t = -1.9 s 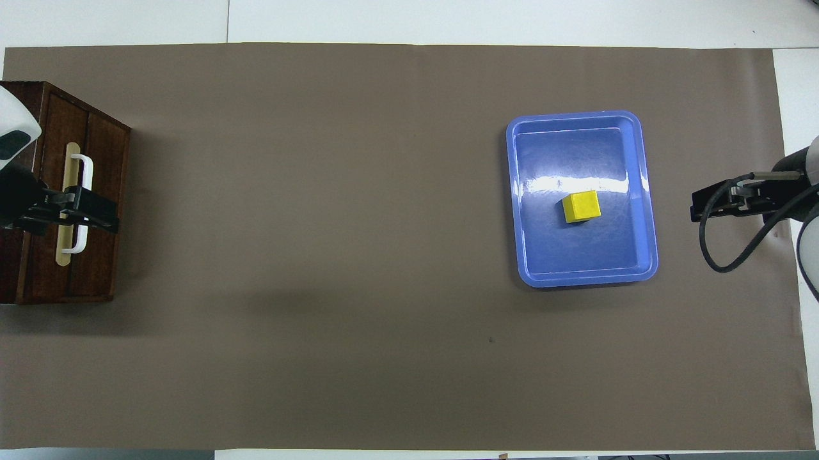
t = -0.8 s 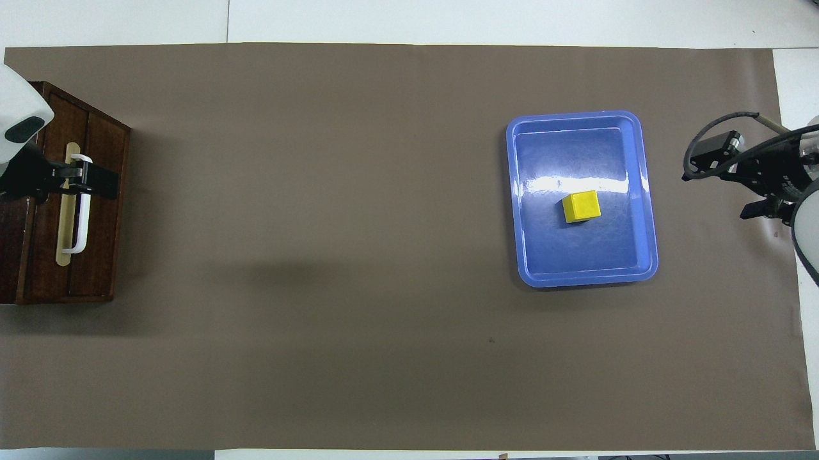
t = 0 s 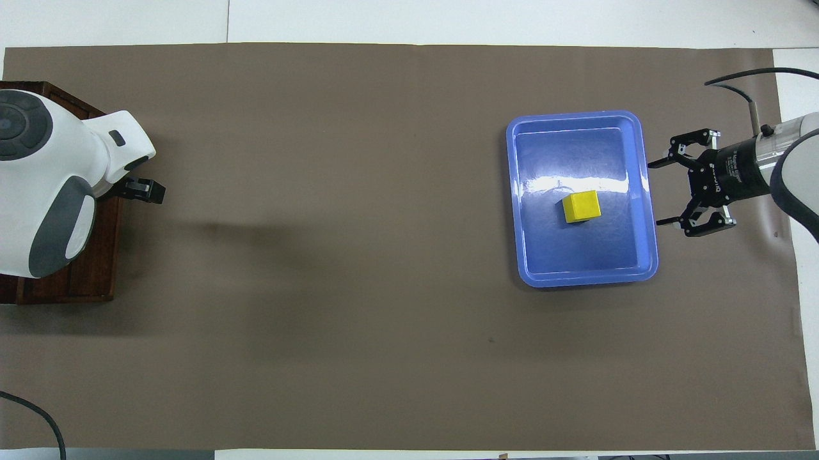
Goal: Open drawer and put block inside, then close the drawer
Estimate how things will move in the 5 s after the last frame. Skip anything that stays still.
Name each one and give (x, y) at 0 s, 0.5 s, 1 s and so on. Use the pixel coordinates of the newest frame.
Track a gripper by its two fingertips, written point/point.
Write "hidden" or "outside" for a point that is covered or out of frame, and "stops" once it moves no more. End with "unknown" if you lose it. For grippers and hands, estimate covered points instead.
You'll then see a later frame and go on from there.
yellow block: (581, 207) (581, 207) (581, 207) (581, 207) (581, 207) (580, 204) (577, 183) (539, 166) (463, 171) (404, 169) (375, 167)
wooden drawer with white handle: (46, 195) (47, 195) (59, 195) (93, 197) (105, 197) stops
robot's left gripper: (144, 195)/(84, 183) (127, 200)/(67, 187) (159, 199)/(102, 189) (239, 197)/(186, 196) (259, 203)/(207, 204) (250, 201)/(196, 202) (239, 194)/(184, 197) (242, 162)/(187, 185) (287, 153)/(255, 203) (314, 137)/(307, 196) (341, 151)/(341, 208)
robot's right gripper: (658, 220)/(650, 168) (633, 235)/(628, 186) (612, 225)/(607, 180) (602, 222)/(597, 178) (586, 219)/(580, 178) (581, 214)/(577, 189) (581, 202)/(575, 175) (548, 179)/(540, 151) (472, 186)/(466, 157) (394, 190)/(393, 160) (379, 185)/(380, 155)

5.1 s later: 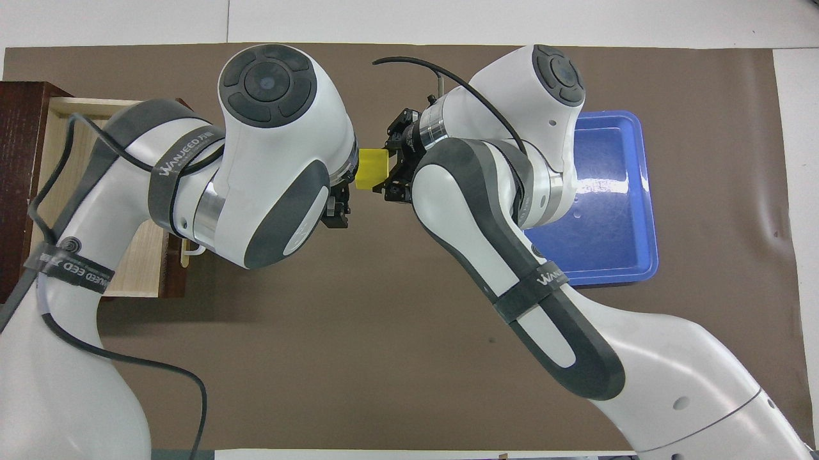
yellow block: (371, 169) (372, 169) (372, 169) (374, 171) (373, 171) (356, 166) (204, 145) (124, 155) (102, 175) (102, 197) (111, 208)
robot's left gripper: (344, 151)/(344, 207) (357, 141)/(359, 197) (359, 140)/(359, 194) (360, 153)/(360, 186) (359, 153)/(360, 185) (346, 151)/(347, 183) (202, 125)/(201, 162) (86, 135)/(81, 172) (89, 172)/(84, 205) (95, 190)/(91, 221) (93, 188)/(88, 225)
robot's right gripper: (378, 187)/(379, 157) (376, 186)/(377, 156) (377, 186)/(377, 156) (377, 187)/(378, 158) (378, 188)/(378, 156) (407, 183)/(409, 133) (547, 173)/(527, 122) (673, 185)/(622, 158) (746, 174)/(679, 168) (755, 199)/(687, 198) (761, 188)/(692, 192)

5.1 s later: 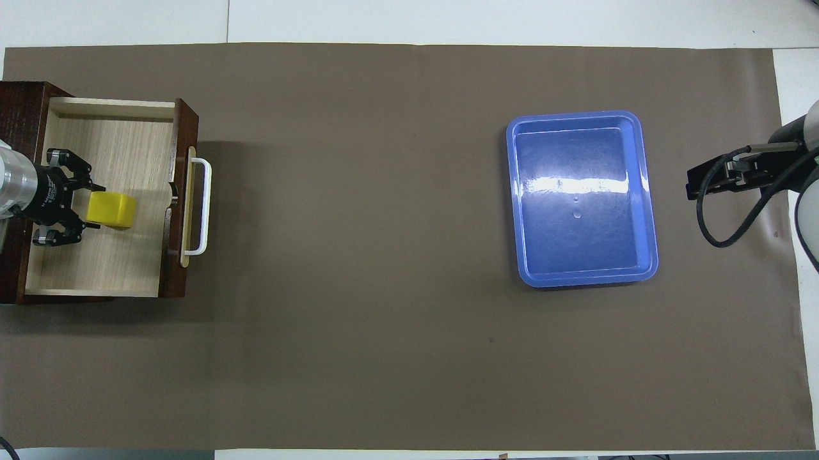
yellow block: (113, 210) (115, 210) (115, 210) hidden hidden (59, 206) (59, 206) (59, 206) hidden hidden hidden
wooden drawer with white handle: (110, 198) (110, 198) (110, 198) (108, 198) (94, 197) (72, 194) (72, 194) (68, 194) (54, 194) (46, 194) (46, 194)
robot's left gripper: (92, 186)/(86, 227) (123, 134)/(118, 193) (216, 154)/(215, 207) (192, 163)/(189, 215) (161, 157)/(157, 210) (74, 148)/(64, 203) (73, 124)/(67, 182) (133, 152)/(124, 204) (72, 153)/(63, 206) (55, 153)/(42, 206) (68, 180)/(11, 227)

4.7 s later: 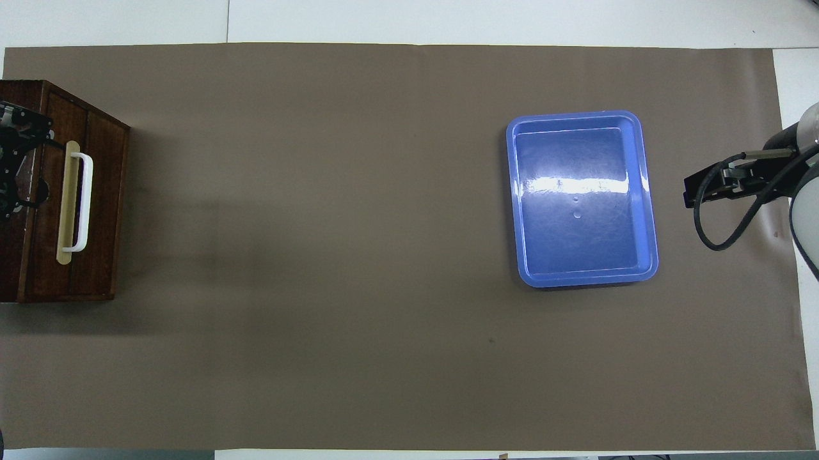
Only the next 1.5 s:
robot's left gripper: (50, 147)/(25, 202) (79, 202)/(12, 240) (102, 220)/(31, 238) (110, 223)/(38, 237)

